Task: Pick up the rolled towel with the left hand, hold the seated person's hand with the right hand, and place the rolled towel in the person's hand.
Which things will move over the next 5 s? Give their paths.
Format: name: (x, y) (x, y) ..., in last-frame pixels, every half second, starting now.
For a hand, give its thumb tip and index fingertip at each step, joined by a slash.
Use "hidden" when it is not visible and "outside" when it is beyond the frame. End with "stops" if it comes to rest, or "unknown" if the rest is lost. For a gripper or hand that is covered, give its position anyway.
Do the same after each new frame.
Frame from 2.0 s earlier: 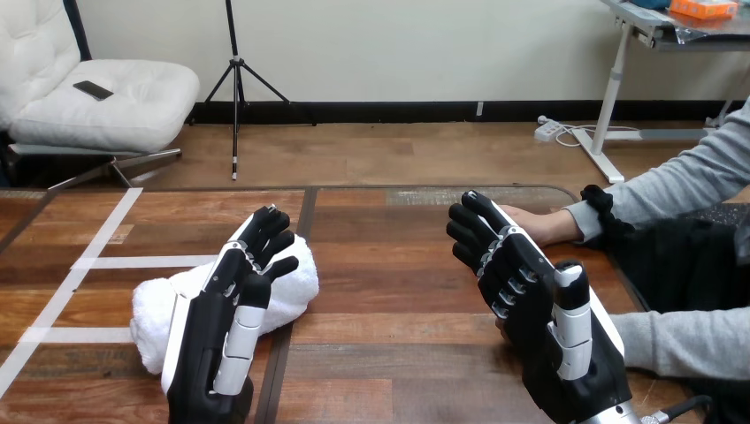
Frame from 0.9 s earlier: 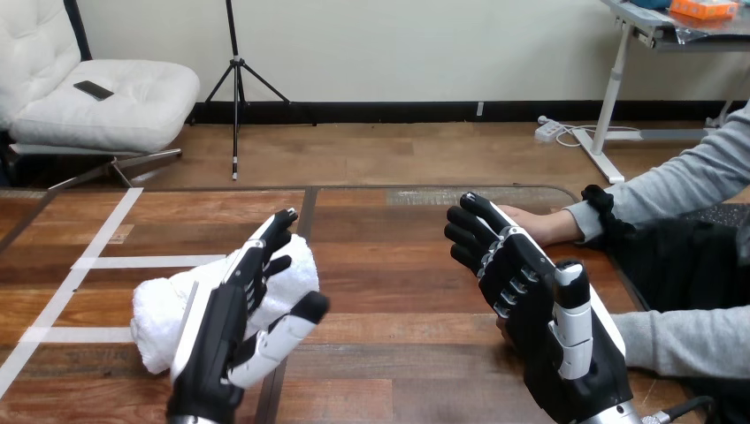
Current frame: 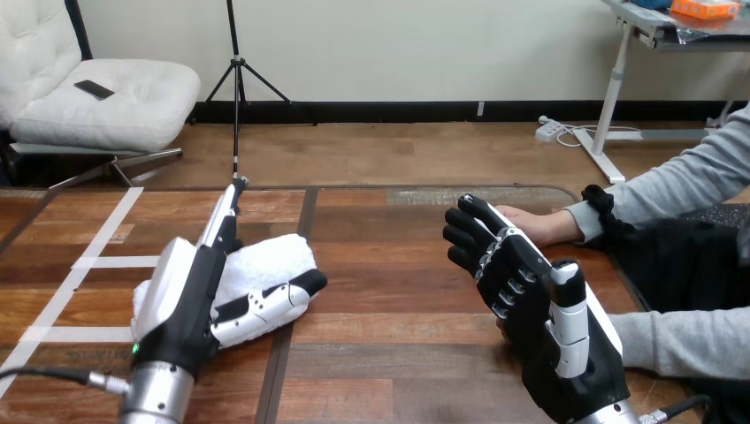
left robot hand: (322, 278)/(244, 179) (319, 254)/(238, 152) (322, 235)/(245, 126) (328, 241)/(266, 136) (326, 253)/(273, 156) (319, 267)/(274, 179) (311, 278)/(267, 198) (308, 283)/(261, 211) (309, 287)/(260, 222) (311, 290)/(260, 228) (312, 299)/(261, 239)
right robot hand: (565, 264)/(463, 198) (561, 258)/(461, 192) (558, 254)/(458, 192) (557, 251)/(456, 190) (555, 248)/(451, 184) (556, 247)/(449, 183) (555, 247)/(446, 182) (553, 245)/(443, 180) (552, 241)/(440, 177) stops

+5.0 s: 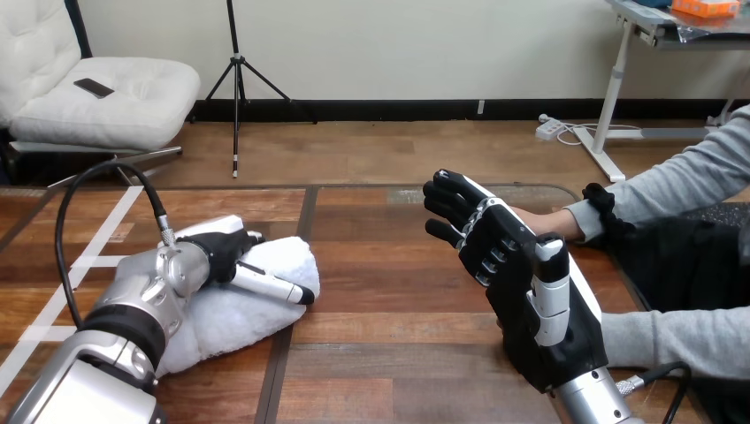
rolled white towel: (224, 306) (225, 308) (226, 309) (227, 309) (229, 307) (232, 303) (236, 301) (234, 301) (239, 302) (250, 305) (251, 308)
left robot hand: (312, 299)/(261, 239) (316, 301)/(262, 248) (313, 307)/(257, 249) (309, 313)/(252, 249) (295, 326)/(262, 248) (291, 329)/(274, 246) (295, 328)/(279, 245) (294, 328)/(279, 244) (300, 324)/(284, 238) (317, 307)/(288, 229) (319, 294)/(277, 221)
right robot hand: (550, 238)/(438, 175) (550, 237)/(439, 175) (550, 235)/(442, 173) (551, 234)/(444, 171) (551, 233)/(445, 170) (553, 231)/(450, 167) (561, 231)/(461, 166) (561, 231)/(461, 166) (560, 234)/(461, 171) stops

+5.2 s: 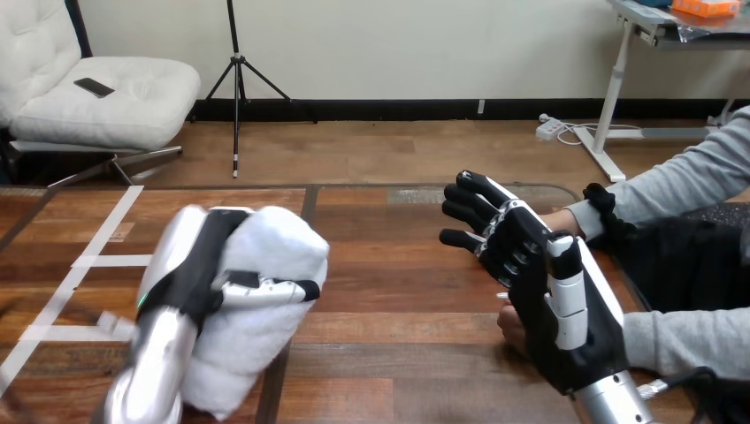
rolled white towel: (250, 309) (259, 308) (268, 307) (270, 305) (267, 302) (263, 299) (264, 298) (266, 297) stops
left robot hand: (316, 289)/(270, 219) (324, 290)/(263, 217) (331, 290)/(256, 214) (332, 288)/(250, 211) (329, 284)/(245, 208) (326, 281)/(240, 204) (327, 279)/(240, 203) (329, 278)/(242, 201) stops
right robot hand: (560, 237)/(461, 177) (564, 238)/(480, 182) (568, 240)/(499, 188) (565, 246)/(510, 193) (557, 257)/(516, 198) (550, 267)/(523, 203) (548, 266)/(532, 197) (548, 270)/(541, 201) (546, 290)/(545, 224) (551, 314)/(552, 246) (558, 321)/(559, 252)

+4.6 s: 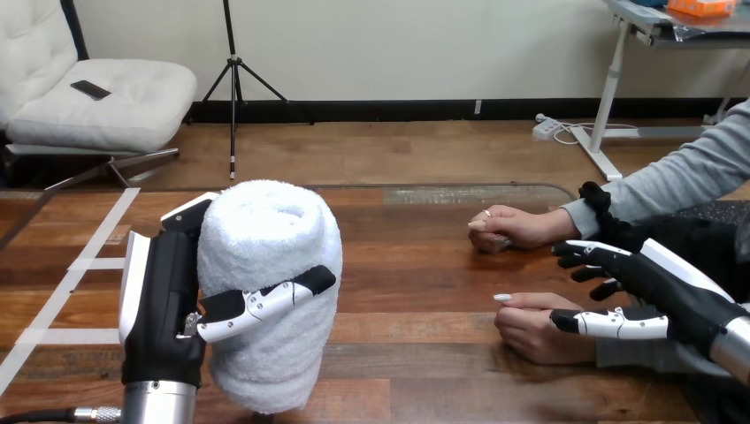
right robot hand: (553, 317)/(553, 249) (559, 322)/(560, 253) (566, 342)/(566, 265) (574, 361)/(571, 275) (582, 370)/(572, 277) (588, 371)/(573, 280) (593, 375)/(575, 287) (596, 374)/(578, 291) (598, 374)/(581, 296) (597, 372)/(587, 297) (595, 369)/(590, 296)
human hand on the left: (496, 298)/(500, 321) (497, 298)/(502, 321) (499, 299)/(503, 322) (499, 299)/(503, 323) (495, 297)/(500, 321) (496, 298)/(501, 322) (493, 298)/(499, 321) (489, 300)/(496, 321) (484, 301)/(494, 322) (479, 305)/(491, 324) (475, 309)/(488, 327)

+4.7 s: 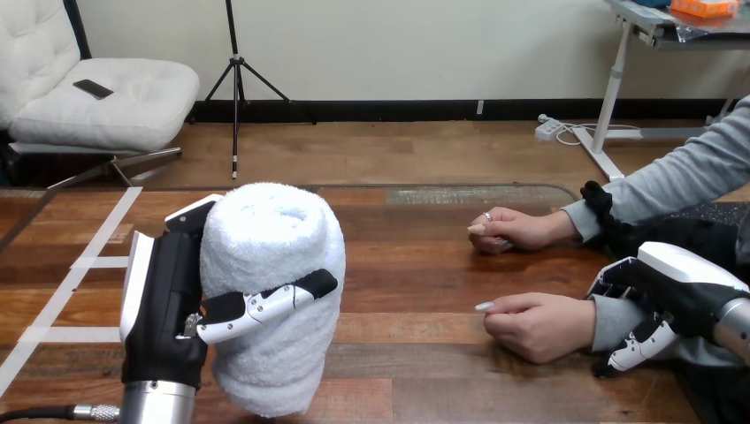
right robot hand: (596, 370)/(589, 296) (593, 369)/(591, 295) (590, 367)/(592, 294) (588, 364)/(591, 293) (587, 361)/(589, 293) (586, 358)/(588, 292) (585, 355)/(587, 292) (583, 352)/(586, 291) (583, 349)/(586, 289) stops
human hand on the left: (477, 307)/(490, 326) (474, 311)/(487, 328) (471, 314)/(485, 331) (469, 316)/(483, 332) (467, 317)/(483, 332) (466, 315)/(481, 331) (464, 312)/(479, 329) (463, 309)/(477, 328) (463, 304)/(469, 327) (464, 290)/(452, 320) (464, 284)/(442, 320)

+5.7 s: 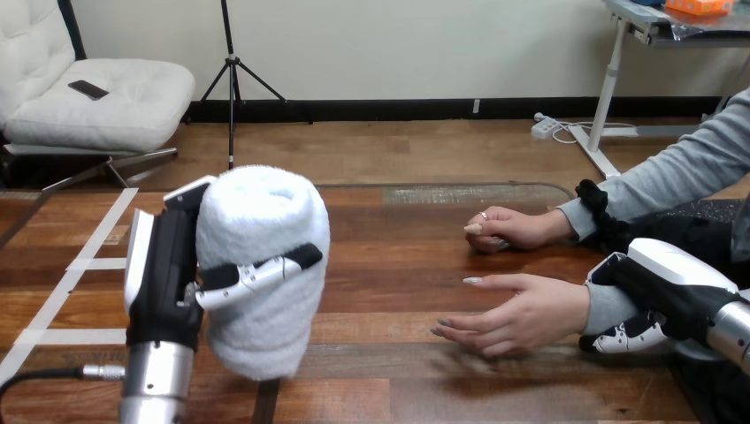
rolled white towel: (261, 271) (256, 260) (252, 250) (254, 248) (261, 252) (268, 252) (276, 245) (283, 236) (289, 230) (300, 224) (311, 219)
left robot hand: (319, 252)/(243, 180) (311, 239)/(239, 173) (304, 226)/(235, 165) (304, 222)/(239, 165) (308, 223)/(248, 170) (314, 221)/(255, 171) (321, 213)/(261, 164) (327, 205)/(267, 155) (334, 198)/(273, 149) (344, 192)/(283, 144) (355, 186)/(294, 139)
right robot hand: (581, 343)/(586, 285) (581, 344)/(585, 285) (580, 345)/(585, 286) (579, 344)/(584, 284) (577, 341)/(584, 281) (572, 334)/(581, 273) (562, 318)/(574, 258) (551, 303)/(567, 245) (541, 287)/(561, 233) (533, 279)/(556, 226) (526, 275)/(550, 221)
human hand on the left: (464, 281)/(438, 321) (464, 282)/(438, 319) (463, 282)/(437, 317) (463, 280)/(437, 312) (462, 275)/(436, 306) (460, 267)/(434, 295) (454, 253)/(425, 277) (448, 238)/(417, 263) (442, 222)/(412, 249) (436, 215)/(407, 241) (429, 209)/(401, 235)

